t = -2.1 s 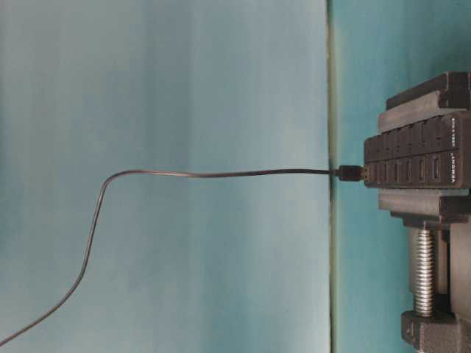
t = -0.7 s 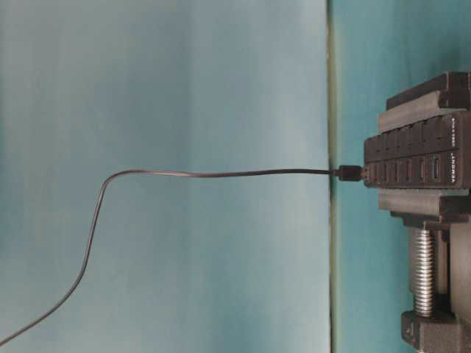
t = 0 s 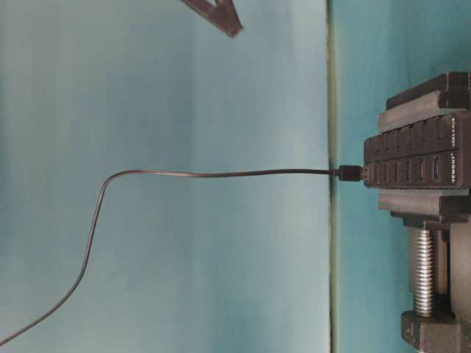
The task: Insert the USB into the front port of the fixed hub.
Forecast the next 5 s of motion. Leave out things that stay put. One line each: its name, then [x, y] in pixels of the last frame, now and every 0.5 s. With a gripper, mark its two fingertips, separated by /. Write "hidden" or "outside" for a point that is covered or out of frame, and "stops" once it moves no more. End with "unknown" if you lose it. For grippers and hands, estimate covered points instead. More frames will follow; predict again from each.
black USB plug: [353, 174] [353, 174] [353, 174] [353, 174] [353, 174] [353, 174] [353, 174] [353, 174] [353, 174] [348, 173] [334, 169]
black robot gripper: [237, 33]/[235, 33] [277, 90]/[275, 89] [301, 122]/[298, 121] [320, 144]/[317, 143] [331, 152]/[322, 149] [344, 161]/[324, 155] [352, 177]/[329, 170] [349, 180]/[332, 175] [341, 179]/[337, 177] [335, 178]/[332, 176] [319, 175]/[318, 173]

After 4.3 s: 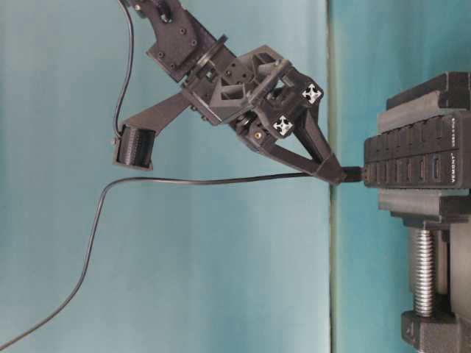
black USB plug: [353, 174] [339, 171] [325, 167] [310, 162] [288, 161] [278, 167] [301, 167] [349, 167] [395, 168] [406, 169] [408, 170]
black robot gripper: [341, 179]/[338, 177] [325, 176]/[324, 174] [309, 173]/[309, 171] [290, 169]/[293, 166] [266, 168]/[270, 165] [254, 175]/[259, 171] [277, 175]/[281, 171] [326, 176]/[329, 172] [374, 177]/[376, 172] [385, 178]/[387, 174] [386, 178]/[388, 175]

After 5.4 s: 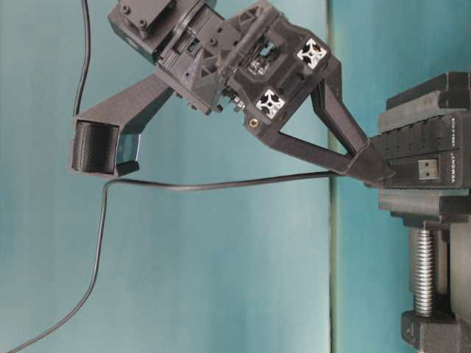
black USB plug: [410, 171] [415, 171] [419, 171] [426, 170] stops
black robot gripper: [389, 179]/[390, 176] [393, 179]/[395, 175] [398, 179]/[399, 175] [405, 178]/[406, 174] [408, 177]/[408, 173] [408, 178]/[408, 174] [412, 178]/[404, 171] [415, 178]/[398, 168] [414, 179]/[397, 168] [412, 179]/[395, 168] [389, 154]/[375, 147]

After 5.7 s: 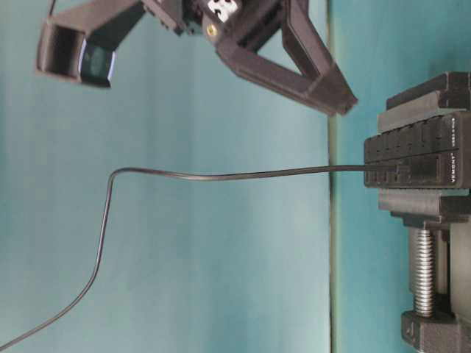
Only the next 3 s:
black robot gripper: [350, 108]/[338, 110] [338, 104]/[328, 106] [326, 99]/[318, 102] [334, 100]/[325, 105] [357, 105]/[343, 110] [358, 105]/[344, 110] [365, 105]/[350, 110]

